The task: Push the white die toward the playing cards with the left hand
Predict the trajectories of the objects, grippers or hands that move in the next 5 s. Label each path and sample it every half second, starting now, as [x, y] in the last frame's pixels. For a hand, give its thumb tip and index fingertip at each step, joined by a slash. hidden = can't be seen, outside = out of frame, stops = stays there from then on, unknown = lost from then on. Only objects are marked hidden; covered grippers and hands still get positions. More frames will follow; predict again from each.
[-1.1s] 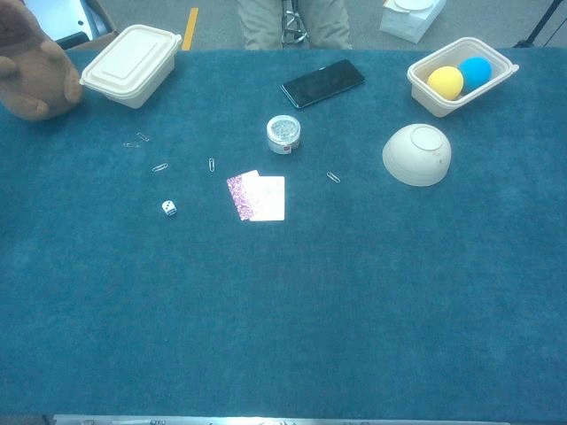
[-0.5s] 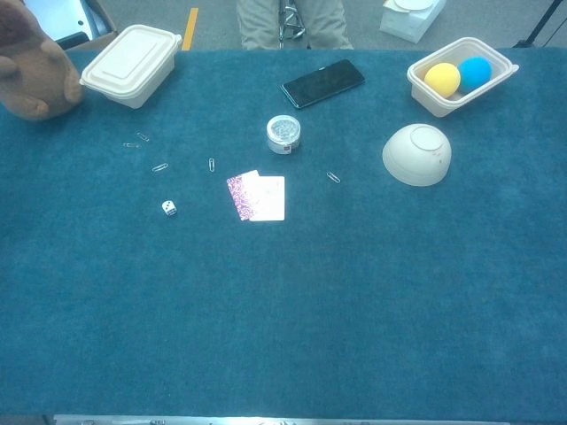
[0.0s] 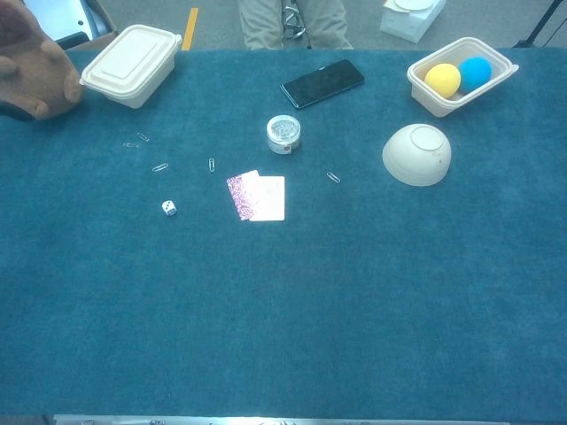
white die: [169, 208] [169, 208] [169, 208] [169, 208] [169, 208] [177, 203] [185, 198] [186, 198] [186, 199] [188, 204] [190, 209]
five-fingered robot hand: [0, 146]/[32, 119] [52, 199]/[106, 180] [88, 220]/[142, 205] [107, 224]/[156, 210] [116, 225]/[162, 213] [127, 216]/[172, 207] [137, 204]/[183, 193] [145, 199]/[190, 189] [143, 202]/[187, 191] [144, 209]/[190, 197] [143, 211]/[190, 199]

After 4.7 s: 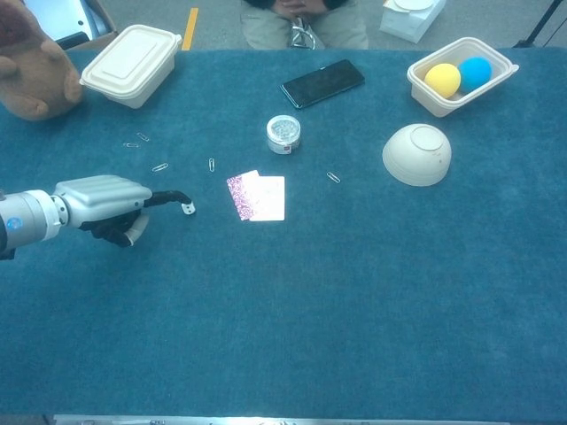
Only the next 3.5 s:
white die: [189, 207] [190, 210] [190, 211] [194, 214] [199, 219] stops
five-fingered robot hand: [144, 213]/[191, 203] [142, 210]/[188, 197] [141, 211]/[185, 199] [144, 217]/[190, 208] [146, 226]/[193, 216] [135, 208]/[183, 194] [82, 149]/[113, 104] outside

